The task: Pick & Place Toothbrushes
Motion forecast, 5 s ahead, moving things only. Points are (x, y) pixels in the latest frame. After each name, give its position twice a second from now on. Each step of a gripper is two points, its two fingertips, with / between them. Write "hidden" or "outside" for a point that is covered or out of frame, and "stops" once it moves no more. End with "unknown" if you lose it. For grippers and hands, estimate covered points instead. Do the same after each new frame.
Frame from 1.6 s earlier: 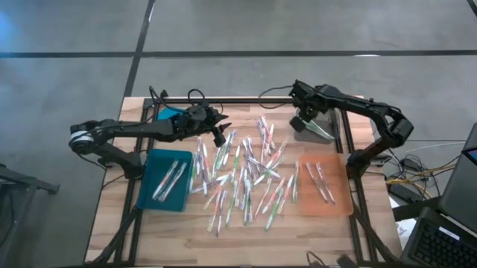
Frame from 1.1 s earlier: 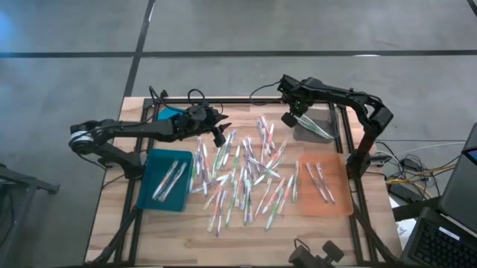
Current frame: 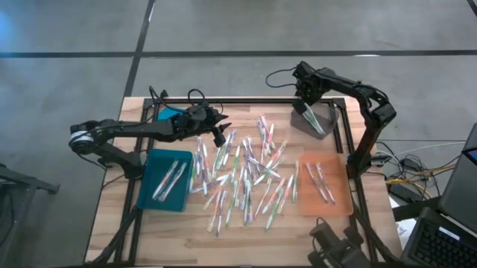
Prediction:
robot's right gripper: (310, 102)/(310, 102) (307, 101)/(307, 101) (307, 92)/(307, 92) (307, 92)/(307, 92) (293, 109)/(293, 108) (281, 125)/(281, 125) (273, 135)/(273, 135) (264, 149)/(264, 149) (257, 156)/(257, 156) (254, 150)/(255, 148) (250, 154)/(254, 148)

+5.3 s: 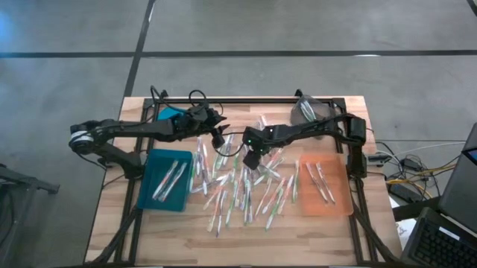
purple toothbrush: (262, 167) (265, 163) (265, 156) (257, 138) (261, 126) (287, 131) (305, 148) (312, 163) (318, 175) (319, 180) (319, 180)
robot's right gripper: (250, 156)/(253, 151) (252, 155)/(253, 154) (250, 147)/(250, 146) (242, 130)/(243, 129) (260, 116)/(261, 116) (291, 124)/(292, 124) (303, 149)/(304, 149) (312, 162)/(312, 161) (321, 172)/(321, 171) (323, 176)/(323, 175) (322, 176)/(323, 176)

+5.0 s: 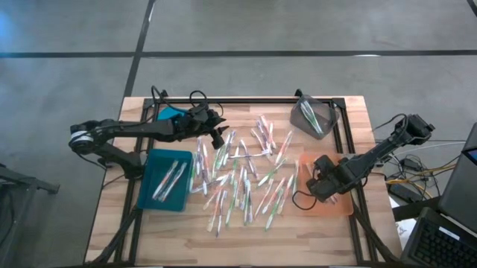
robot's right gripper: (322, 176)/(323, 176) (321, 182)/(321, 182) (320, 183)/(320, 183) (318, 184)/(322, 181) (317, 184)/(323, 181) (307, 169)/(310, 167) (299, 152)/(299, 152) (286, 147)/(286, 147) (291, 138)/(291, 138) (296, 137)/(296, 137) (301, 138)/(301, 138)

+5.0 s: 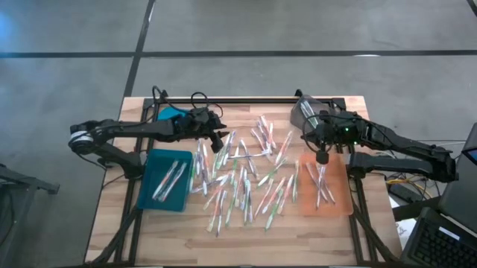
red toothbrush: (207, 163) (207, 163) (207, 163) (207, 163) (207, 163) (207, 163) (207, 163) (205, 162) (202, 158) (186, 157) (176, 170)
robot's left gripper: (226, 127)/(229, 133) (216, 136)/(214, 143) (215, 139)/(211, 145) (214, 148)/(208, 152) (213, 159)/(207, 162) (212, 160)/(206, 163) (211, 160)/(205, 162) (209, 159)/(208, 159) (215, 150)/(214, 151) (199, 150)/(199, 151) (179, 169)/(179, 169)

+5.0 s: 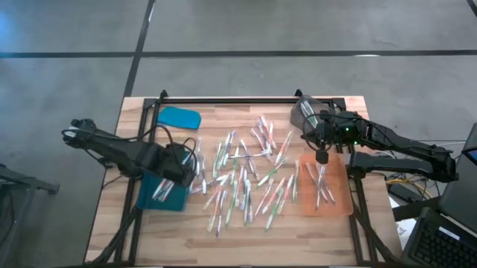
red toothbrush: (176, 170) (168, 174) (168, 175) (169, 175) (169, 177) stops
robot's left gripper: (179, 169)/(179, 169) (164, 175)/(164, 175) (162, 178)/(162, 178) (167, 176)/(167, 176) (169, 176)/(171, 176) (168, 177)/(174, 180) (192, 155)/(196, 160) (207, 131)/(210, 135) (212, 129)/(215, 133) (216, 130)/(219, 134) (217, 129)/(219, 134)
robot's right gripper: (301, 138)/(301, 137) (301, 138)/(301, 137) (301, 138)/(301, 137) (301, 138)/(301, 137) (301, 138)/(301, 137) (301, 138)/(301, 137) (301, 138)/(301, 137) (301, 137)/(301, 137) (295, 132)/(295, 132) (284, 140)/(285, 140) (275, 151)/(275, 149)

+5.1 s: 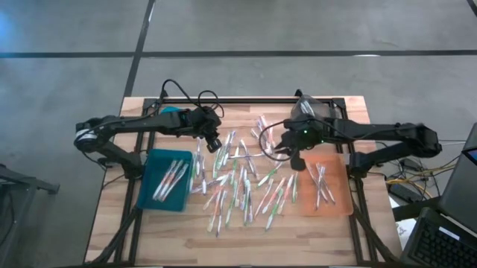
green toothbrush: (272, 172) (272, 172) (272, 172) (272, 172) (272, 172) (273, 172) (275, 171) (274, 164) (272, 154) (270, 145) (268, 140)
robot's left gripper: (217, 129)/(219, 134) (217, 129)/(219, 134) (216, 129)/(219, 134) (216, 129)/(219, 134) (216, 129)/(219, 134) (216, 130)/(219, 134) (216, 129)/(219, 134) (216, 130)/(219, 134) (216, 130)/(219, 134) (235, 141)/(237, 145) (247, 153)/(247, 155)
robot's right gripper: (275, 154)/(275, 151) (275, 166)/(272, 159) (269, 174)/(267, 169) (271, 176)/(269, 171) (267, 178)/(264, 172) (267, 180)/(265, 176) (266, 178)/(266, 177) (267, 173)/(266, 172) (274, 154)/(273, 154) (264, 154)/(264, 153) (257, 150)/(257, 150)

